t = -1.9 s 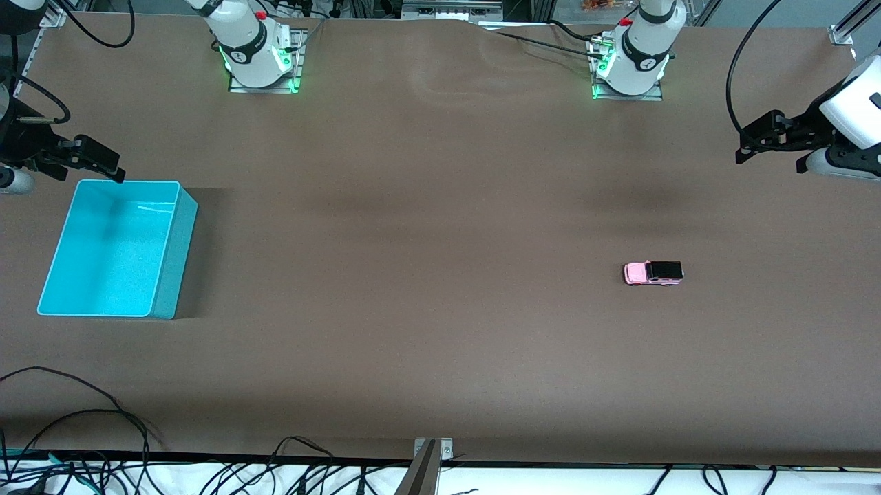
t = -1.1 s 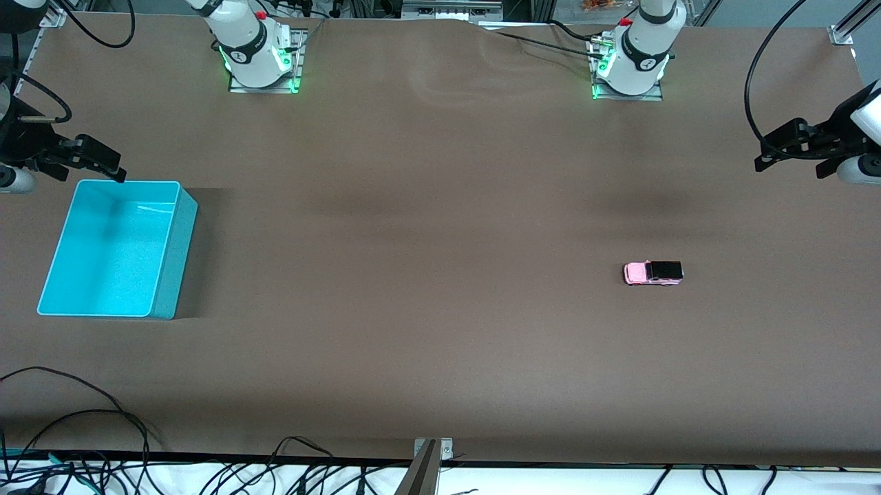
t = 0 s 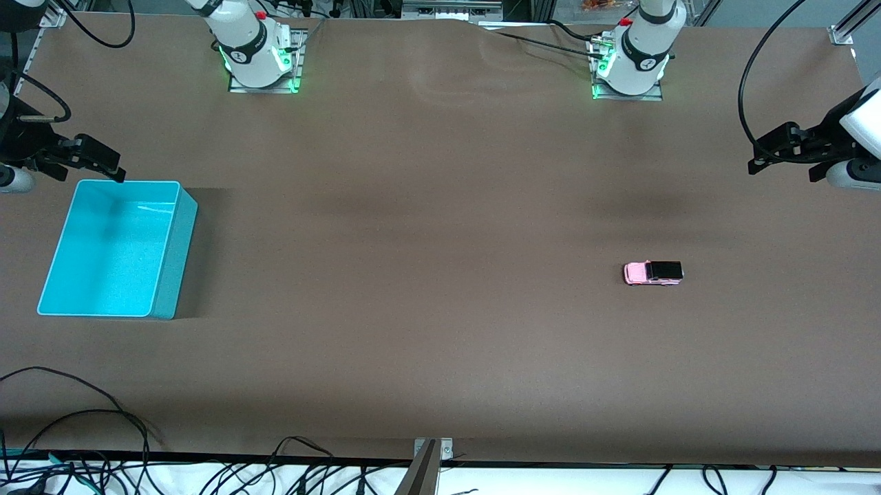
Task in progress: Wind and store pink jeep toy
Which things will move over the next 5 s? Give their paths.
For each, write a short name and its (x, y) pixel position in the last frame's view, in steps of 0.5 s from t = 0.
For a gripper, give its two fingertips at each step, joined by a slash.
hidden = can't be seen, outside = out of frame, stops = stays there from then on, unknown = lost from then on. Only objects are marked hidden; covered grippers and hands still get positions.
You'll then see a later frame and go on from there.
robot's left gripper: (752, 168)/(808, 175) (752, 168)/(808, 176) (753, 171)/(808, 178) (750, 173)/(805, 181) (753, 173)/(809, 181) (751, 177)/(806, 184) (752, 180)/(806, 187) (734, 186)/(786, 195) (709, 198)/(757, 213) (701, 223)/(741, 252) (695, 240)/(722, 278)

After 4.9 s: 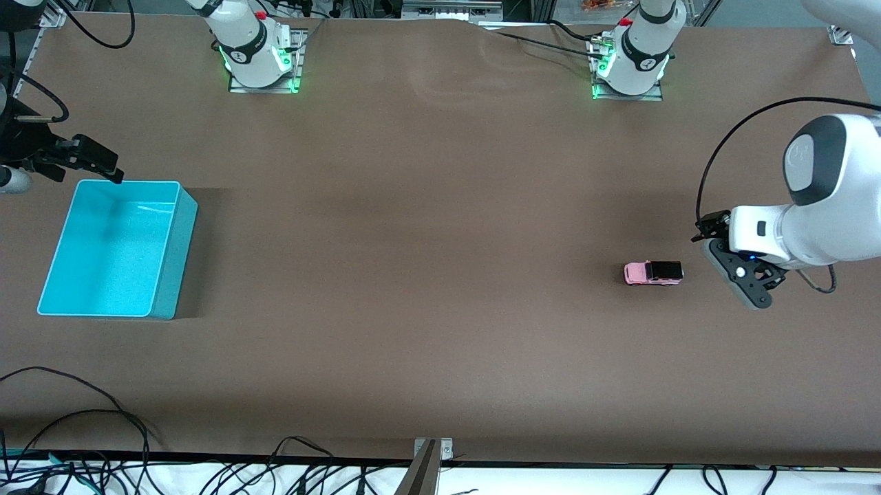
pink toy jeep: (654, 274) (654, 274) (654, 274) (654, 274) (653, 274) (653, 274) (649, 273) (646, 272) (646, 272) (657, 272) (693, 270)
robot's left gripper: (697, 239)/(727, 276) (690, 243)/(706, 284) (674, 250)/(683, 289) (667, 247)/(672, 285) (664, 251)/(668, 287) (668, 257)/(671, 291) (656, 261)/(657, 282) (653, 258)/(654, 285) (648, 262)/(648, 282) (655, 263)/(655, 282) (697, 261)/(698, 280)

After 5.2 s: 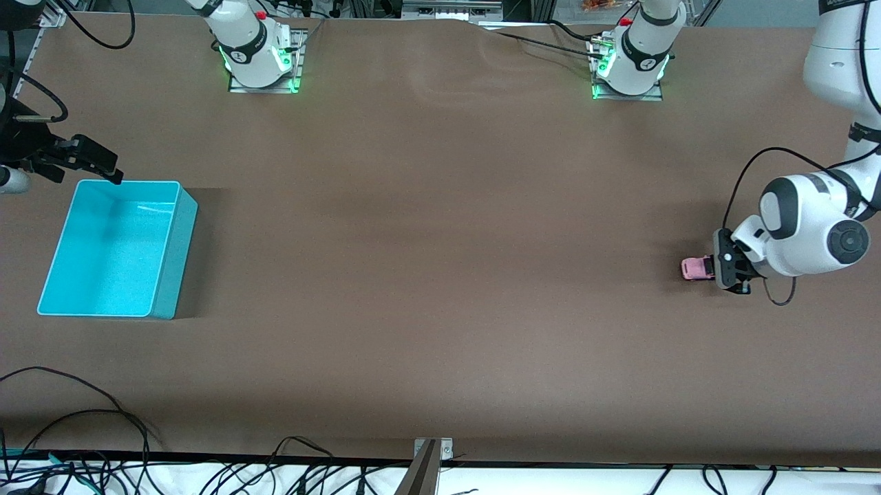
pink toy jeep: (710, 268) (732, 263) (708, 263) (684, 264) (600, 263) (516, 262) (413, 259) (306, 255) (221, 253) (213, 252) (213, 252)
robot's left gripper: (713, 259)/(714, 278) (735, 255)/(736, 274) (755, 251)/(758, 287) (762, 245)/(771, 285) (731, 243)/(750, 284) (711, 229)/(744, 265) (720, 199)/(767, 227) (755, 172)/(807, 189) (753, 163)/(809, 177) (752, 155)/(808, 170) (749, 151)/(804, 165)
robot's right gripper: (64, 178)/(117, 179) (64, 178)/(117, 179) (64, 178)/(117, 179) (64, 178)/(117, 179) (67, 180)/(119, 183) (75, 182)/(125, 190) (89, 195)/(138, 201) (148, 223)/(187, 238) (193, 227)/(216, 254) (191, 236)/(202, 267) (204, 244)/(209, 277)

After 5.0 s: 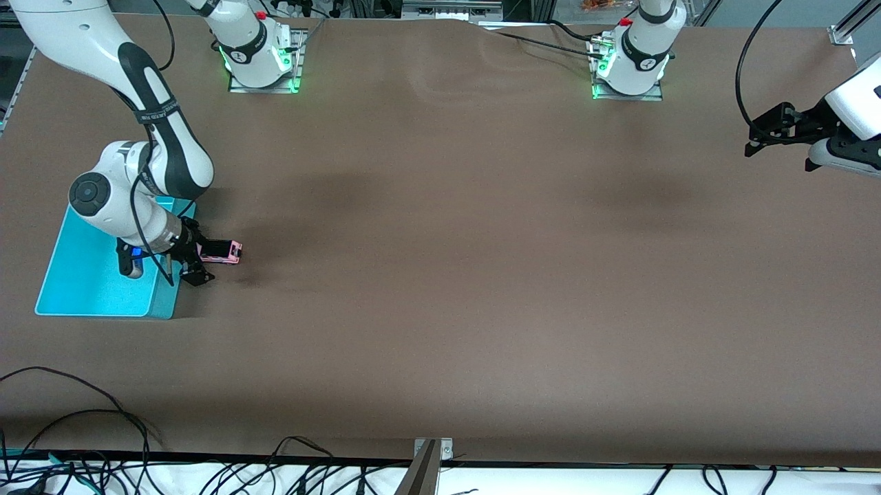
pink toy jeep: (213, 252) (215, 252) (213, 252) (213, 253) (212, 255) (202, 263) (161, 253) (110, 237) (135, 244) stops
robot's left gripper: (749, 151)/(804, 165) (755, 165)/(810, 179) stops
robot's right gripper: (204, 244)/(209, 277) (209, 244)/(213, 276) (219, 237)/(219, 271) (220, 236)/(222, 270) (218, 243)/(219, 266) (206, 257)/(209, 276) (157, 241)/(173, 256) (96, 226)/(118, 233) (130, 238)/(149, 243) (112, 236)/(144, 247) (67, 209)/(111, 223)

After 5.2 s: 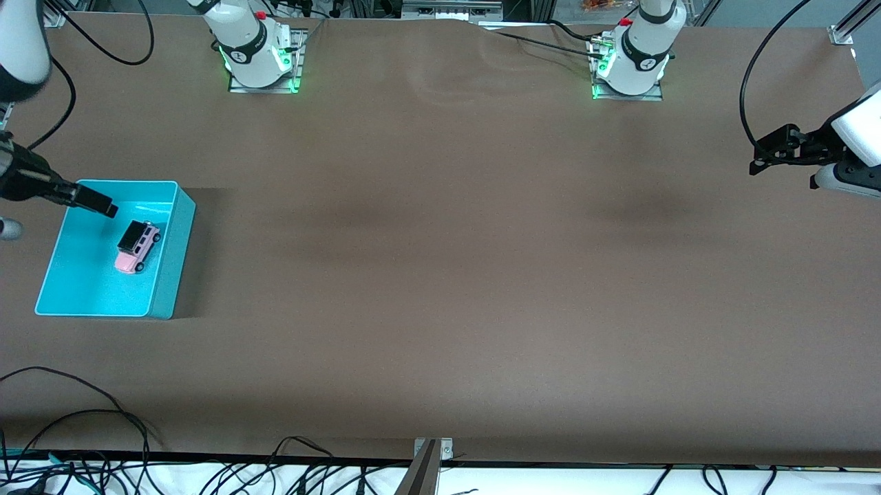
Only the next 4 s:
robot's right gripper: (67, 199)/(113, 211) (95, 199)/(143, 205) (99, 201)/(150, 203) (96, 195)/(148, 197) (98, 179)/(149, 181) stops

